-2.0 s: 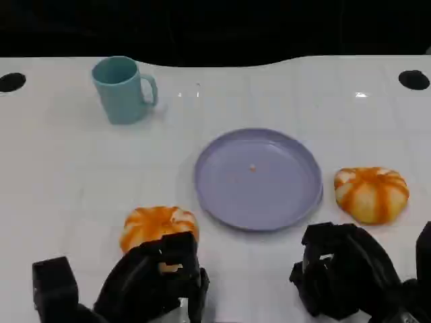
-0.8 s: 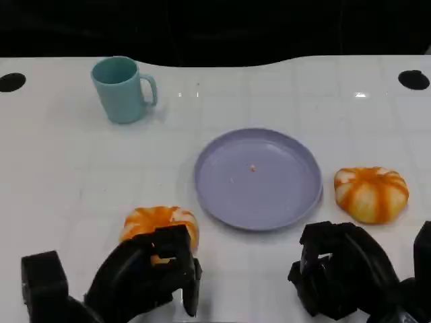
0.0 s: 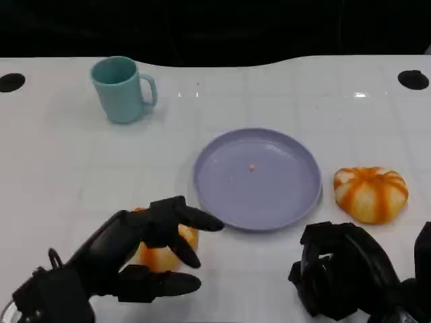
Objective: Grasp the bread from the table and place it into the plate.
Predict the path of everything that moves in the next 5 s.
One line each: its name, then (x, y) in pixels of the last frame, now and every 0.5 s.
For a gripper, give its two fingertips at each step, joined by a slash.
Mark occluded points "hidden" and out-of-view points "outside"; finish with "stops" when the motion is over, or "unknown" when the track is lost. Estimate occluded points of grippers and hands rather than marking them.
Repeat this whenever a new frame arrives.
orange striped bread roll: (160, 238) (160, 238) (160, 238) (160, 238) (160, 238) (160, 238) (160, 238) (158, 234) (156, 230) (153, 223) (149, 212)
left black robot gripper: (200, 284)/(224, 226) (199, 282)/(211, 199) (187, 274)/(195, 188) (179, 275)/(185, 191) (174, 275)/(184, 198) (169, 273)/(186, 202) (164, 270)/(187, 207) (162, 264)/(185, 208) (161, 258)/(183, 210) (160, 250)/(179, 206) (160, 241)/(174, 199)

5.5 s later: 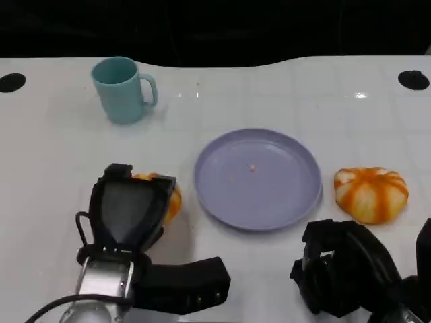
orange striped bread roll: (144, 202) (152, 170) (172, 153) (217, 150) (233, 163) (249, 175) (256, 182) stops
left black robot gripper: (160, 232)/(169, 192) (168, 199)/(177, 157) (187, 183)/(197, 144) (228, 180)/(241, 141) (238, 190)/(254, 140) (248, 200)/(267, 140) (249, 204)/(270, 136) (247, 208)/(264, 135) (244, 216)/(253, 161) (231, 237)/(235, 203) (200, 274)/(216, 244)

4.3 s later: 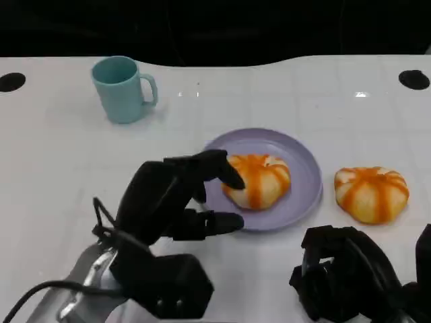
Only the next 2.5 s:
left black robot gripper: (243, 222)/(243, 187) (212, 259)/(224, 228) (188, 294)/(206, 263) (191, 321)/(200, 280) (189, 317)/(199, 276) (188, 314)/(198, 273)

